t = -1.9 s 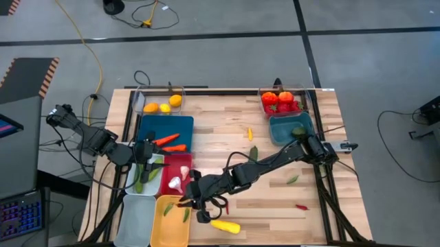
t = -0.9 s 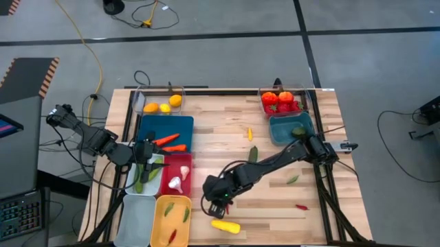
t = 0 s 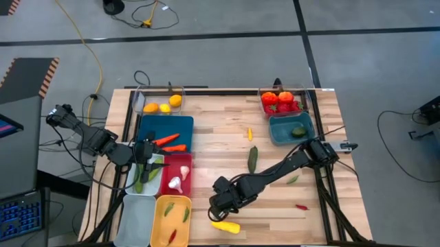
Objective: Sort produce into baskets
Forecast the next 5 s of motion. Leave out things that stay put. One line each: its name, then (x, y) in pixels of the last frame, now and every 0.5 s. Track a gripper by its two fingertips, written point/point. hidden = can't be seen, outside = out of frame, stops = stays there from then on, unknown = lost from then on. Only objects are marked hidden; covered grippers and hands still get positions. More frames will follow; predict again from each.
red chili pepper: hidden hidden hidden hidden (181, 207) (178, 210) (173, 217) (168, 222) stops
robot's right gripper: (222, 204)/(227, 199) (223, 205)/(228, 200) (225, 207)/(230, 202) (227, 205)/(228, 204) (196, 205)/(196, 204) (176, 212)/(175, 209) (178, 217)/(178, 208) (213, 239)/(214, 231) (235, 238)/(236, 230) stops

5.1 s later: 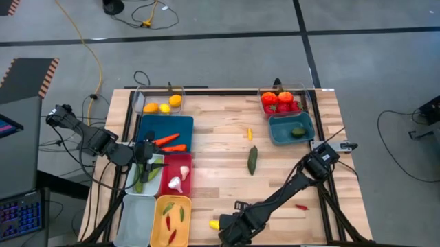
large yellow corn cob: (224, 226) (222, 226) (219, 222) (214, 215) (209, 209) (200, 201) (192, 196) (191, 196) (189, 196) (174, 200) (149, 207)
robot's left gripper: (171, 156)/(170, 164) (171, 156)/(170, 164) (171, 156)/(170, 164) (171, 156)/(170, 165) (180, 171)/(178, 179) (189, 183)/(185, 191) (192, 190)/(188, 198) (191, 191)/(188, 197) (191, 192)/(188, 198) (169, 193)/(166, 198) (136, 209)/(134, 214)
robot's right gripper: (234, 235)/(235, 227) (231, 234)/(232, 226) (227, 232)/(230, 220) (225, 225)/(227, 219) (217, 215)/(218, 210) (210, 208)/(211, 202) (202, 205)/(203, 199) (200, 203)/(202, 197) (198, 205)/(201, 195) (209, 196)/(212, 186) (215, 183)/(218, 173)

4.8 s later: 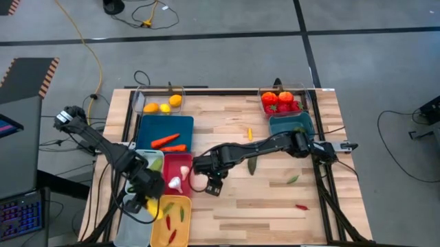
large yellow corn cob: (153, 207) (142, 207) stops
small yellow corn cob: (250, 134) (250, 134) hidden hidden hidden hidden hidden hidden hidden (204, 136) (198, 136)
robot's left gripper: (149, 204)/(146, 209) (132, 206)/(130, 212) (135, 200)/(133, 210) (150, 200)/(146, 210) (185, 176)/(180, 185) (202, 141)/(200, 151) (202, 134)/(201, 143) (202, 134)/(201, 144) (201, 129)/(201, 139) (202, 130)/(201, 140) (199, 134)/(197, 144)
robot's right gripper: (215, 185)/(218, 175) (218, 180)/(222, 170) (227, 171)/(231, 160) (233, 153)/(237, 143) (245, 144)/(251, 136) (246, 140)/(253, 134) (247, 137)/(253, 133) (247, 137)/(249, 136) (227, 140)/(228, 138) (202, 139)/(203, 137) (201, 138)/(201, 136)

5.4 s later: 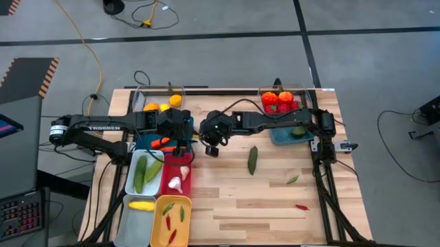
small yellow corn cob: (197, 137) (197, 137) (190, 143) (183, 150) hidden hidden hidden (129, 224) stops
robot's left gripper: (199, 136)/(198, 141) (198, 136)/(198, 137) (198, 136)/(198, 137) (189, 138)/(189, 139) (158, 171)/(158, 172) (137, 191)/(137, 192) (133, 198)/(134, 202) (146, 192)/(146, 200) (176, 174)/(174, 182) (181, 165)/(179, 173) (182, 165)/(179, 173)
robot's right gripper: (200, 138)/(200, 136) (200, 138)/(200, 136) (199, 139)/(200, 134) (203, 141)/(205, 132) (207, 142)/(209, 133) (212, 144)/(214, 135) (214, 144)/(216, 136) (229, 145)/(234, 137) (245, 147)/(251, 140) (252, 151)/(261, 148) (250, 157)/(259, 156)

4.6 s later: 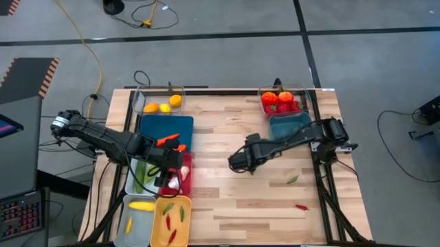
large dark green pepper: (252, 160) hidden hidden hidden (207, 170) (202, 175) (191, 184) (178, 199) (171, 206) (172, 220) (175, 226)
robot's left gripper: (181, 165)/(179, 173) (182, 165)/(179, 174) (182, 165)/(179, 174) (190, 166)/(187, 175) (188, 154)/(185, 163) (166, 134)/(165, 144) (154, 131)/(153, 141) (150, 132)/(149, 141) (157, 136)/(156, 145) (161, 141)/(160, 150) (168, 143)/(168, 152)
robot's right gripper: (254, 153)/(263, 151) (250, 157)/(259, 156) (247, 159)/(256, 159) (245, 161)/(252, 160) (225, 165)/(229, 162) (199, 182)/(201, 175) (194, 185)/(196, 178) (177, 203)/(177, 196) (171, 213)/(171, 205) (170, 212)/(170, 201) (194, 196)/(194, 184)

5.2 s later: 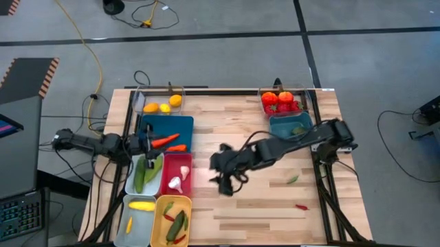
small green chili pepper: (293, 180) (293, 180) (293, 180) hidden hidden (303, 191) (311, 201) (311, 201) (311, 201) hidden hidden
robot's left gripper: (169, 138)/(170, 147) (171, 129)/(172, 138) (170, 126)/(172, 134) (171, 129)/(172, 137) stops
robot's right gripper: (209, 179)/(210, 168) (245, 160)/(250, 154) (265, 169)/(272, 164) (276, 181)/(282, 173) (291, 188)/(294, 178) (294, 185)/(295, 178) (295, 185)/(296, 183) (298, 198)/(299, 196) (307, 212)/(311, 204) (312, 205)/(314, 197) (312, 204)/(313, 199)

